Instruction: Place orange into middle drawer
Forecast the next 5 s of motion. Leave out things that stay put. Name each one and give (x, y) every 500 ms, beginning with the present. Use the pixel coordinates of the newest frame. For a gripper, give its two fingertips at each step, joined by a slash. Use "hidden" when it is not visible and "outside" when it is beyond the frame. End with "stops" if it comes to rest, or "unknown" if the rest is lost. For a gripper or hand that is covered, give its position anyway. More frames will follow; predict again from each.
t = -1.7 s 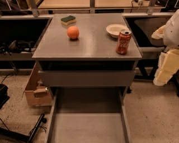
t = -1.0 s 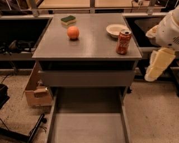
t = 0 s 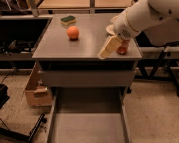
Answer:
orange: (73, 33) (73, 33) (73, 33) (73, 33) (73, 33) (73, 33) (73, 33) (73, 33) (72, 33) (71, 32) (70, 25)
robot gripper with yellow fingers: (101, 57)/(112, 21) (84, 55)/(97, 25) (78, 53)/(92, 26) (77, 51)/(91, 26) (72, 46)/(85, 25) (68, 41)/(80, 22) (66, 38)/(77, 23) (66, 37)/(74, 27) (66, 36)/(71, 28) (65, 34)/(70, 27) (64, 28)/(70, 20)

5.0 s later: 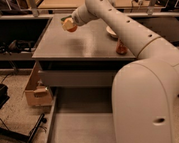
orange: (70, 25) (80, 19) (92, 31) (105, 53) (112, 76) (112, 84) (108, 87) (100, 92) (92, 99) (88, 104) (84, 109)
robot gripper with yellow fingers: (64, 28)/(70, 20) (71, 21)/(78, 12) (82, 34)/(89, 24) (94, 57)/(103, 47) (101, 80)/(110, 70) (102, 87)/(111, 78) (99, 91)/(108, 81) (92, 96)/(100, 86) (85, 103)/(92, 93) (82, 108)/(88, 98) (78, 113)/(84, 104)

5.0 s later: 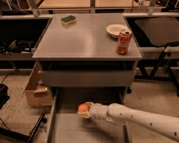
orange: (84, 109) (83, 112) (82, 115) stops
robot gripper with yellow fingers: (78, 113)/(84, 104) (78, 116)/(83, 107) (77, 118)/(83, 110) (77, 118)/(83, 110) (77, 118)/(83, 110) (76, 121)/(86, 109) (76, 123)/(90, 107) (77, 124)/(93, 107) (81, 127)/(98, 108) (85, 129)/(104, 108) (90, 118)/(112, 95)

